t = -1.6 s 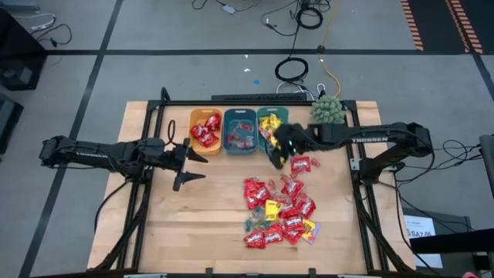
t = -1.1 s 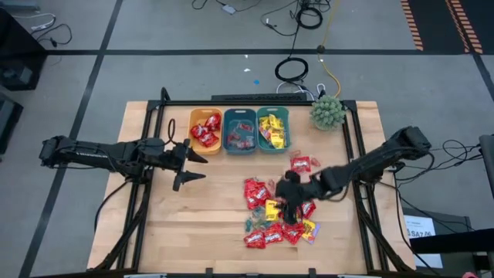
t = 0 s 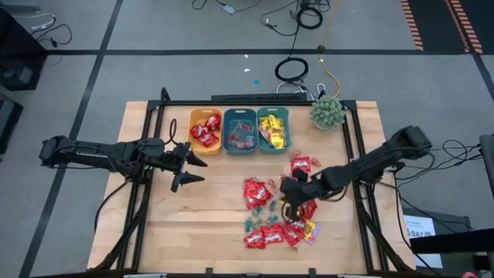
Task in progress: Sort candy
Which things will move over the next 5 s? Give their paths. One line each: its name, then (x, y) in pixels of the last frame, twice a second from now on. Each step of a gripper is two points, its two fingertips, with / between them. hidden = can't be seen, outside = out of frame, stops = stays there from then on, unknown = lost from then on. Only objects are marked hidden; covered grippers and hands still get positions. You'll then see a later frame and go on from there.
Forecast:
yellow candy packet: (284, 198) (275, 157) (267, 124) (266, 125) (267, 125) (267, 125) (267, 125) (267, 125) hidden hidden hidden
red Skittles packet: (259, 194) (259, 194) (259, 194) (259, 194) (259, 194) (259, 194) (258, 194) (264, 185) (241, 140) (225, 125) (214, 130)
robot's right gripper: (282, 199)/(282, 199) (277, 149)/(277, 149) (275, 124)/(278, 122) (271, 127)/(279, 122) (264, 141)/(271, 134) (259, 183)/(259, 171) (262, 204)/(262, 195) (261, 189)/(261, 188) (241, 138)/(242, 137) (212, 116)/(212, 115) (205, 124)/(209, 119)

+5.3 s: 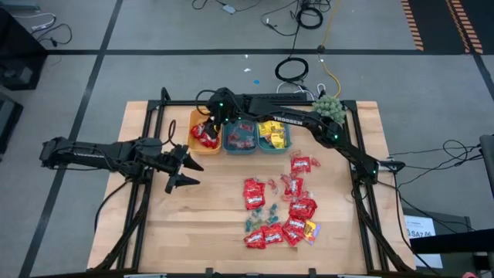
red Skittles packet: (255, 201) (255, 201) (255, 201) (255, 201) (254, 200) (250, 192) (236, 153) (216, 122) (200, 131) (197, 135) (197, 136)
robot's right gripper: (204, 122)/(209, 114) (206, 122)/(211, 114) (240, 134)/(244, 124) (249, 172)/(253, 161) (252, 204)/(251, 193) (258, 199)/(258, 198) (252, 165)/(252, 164) (210, 116)/(212, 112) (203, 122)/(206, 116) (204, 126)/(209, 117) (238, 135)/(241, 125)

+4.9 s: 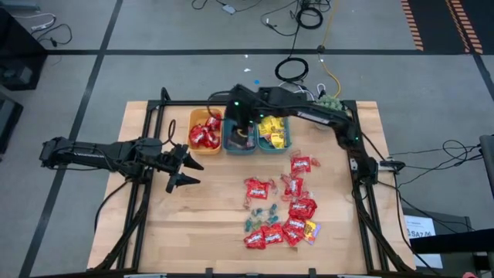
red Skittles packet: (258, 189) (258, 189) (257, 189) (257, 181) (243, 150) (214, 125) (204, 129) stops
robot's right gripper: (231, 131)/(235, 121) (255, 170)/(258, 161) (258, 192)/(259, 183) (264, 191)/(264, 190) (251, 144)/(251, 144) (211, 119)/(211, 118) (205, 129)/(208, 122) (206, 131)/(210, 121) (230, 154)/(231, 145) (250, 180)/(251, 172) (254, 182)/(255, 180)

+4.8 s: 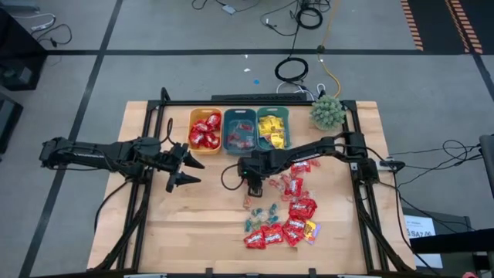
pink wrapped candy: (247, 202) (247, 202) (247, 202) (247, 202) (247, 202) hidden hidden hidden hidden (232, 136) (232, 139)
robot's right gripper: (251, 183)/(252, 176) (242, 164)/(242, 162) (243, 119)/(245, 117) (242, 120)/(250, 111) (240, 128)/(248, 119) (241, 174)/(242, 162) (249, 210)/(244, 201) (254, 205)/(253, 204) (234, 149)/(234, 149) (240, 118)/(241, 117) (236, 124)/(242, 118)

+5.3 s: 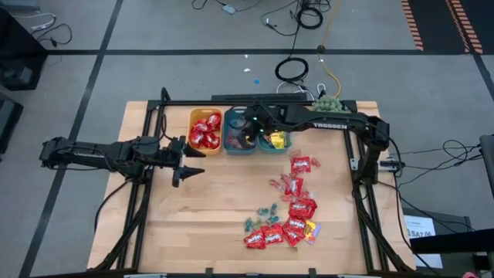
teal wrapped candy: (262, 212) (262, 212) (262, 212) (262, 212) hidden hidden hidden hidden hidden hidden (239, 128)
robot's left gripper: (206, 156)/(205, 171) (207, 153)/(205, 171) (209, 148)/(208, 165) (244, 164)/(245, 186) (267, 198)/(265, 215) (263, 206)/(262, 218) (263, 201)/(263, 202) (244, 138)/(244, 139) (232, 114)/(237, 121) (233, 110)/(239, 120) (241, 144)/(242, 156)
robot's right gripper: (240, 133)/(247, 128) (269, 148)/(275, 142) (296, 182)/(300, 179) (313, 198)/(317, 194) (321, 208)/(324, 203) (323, 211)/(326, 206) (322, 212)/(325, 207) (318, 210)/(322, 206) (314, 206)/(318, 203) stops

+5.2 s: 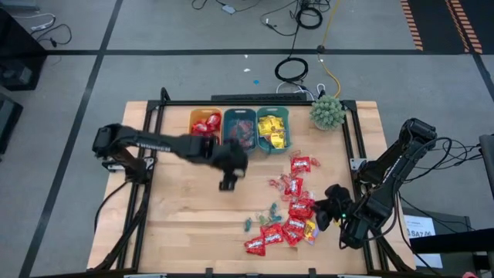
teal wrapped candy: (249, 225) (249, 225) hidden hidden hidden hidden hidden hidden hidden (245, 135) (245, 135)
robot's left gripper: (243, 162)/(241, 176) (256, 205)/(251, 219) (254, 226)/(248, 238) (249, 221)/(248, 222) (258, 154)/(258, 154) (246, 115)/(249, 120) (248, 106)/(253, 117) (257, 115)/(259, 126) (258, 138)/(258, 151) (250, 196)/(248, 210) (264, 236)/(262, 249)
robot's right gripper: (310, 206)/(314, 202) (307, 215)/(310, 210) (308, 221)/(311, 216) (308, 222)/(311, 217) (307, 223)/(310, 218) (305, 216)/(308, 212) (306, 215)/(309, 210) (315, 214)/(318, 209) (318, 205)/(320, 199) (321, 203)/(321, 202) (320, 210)/(320, 210)

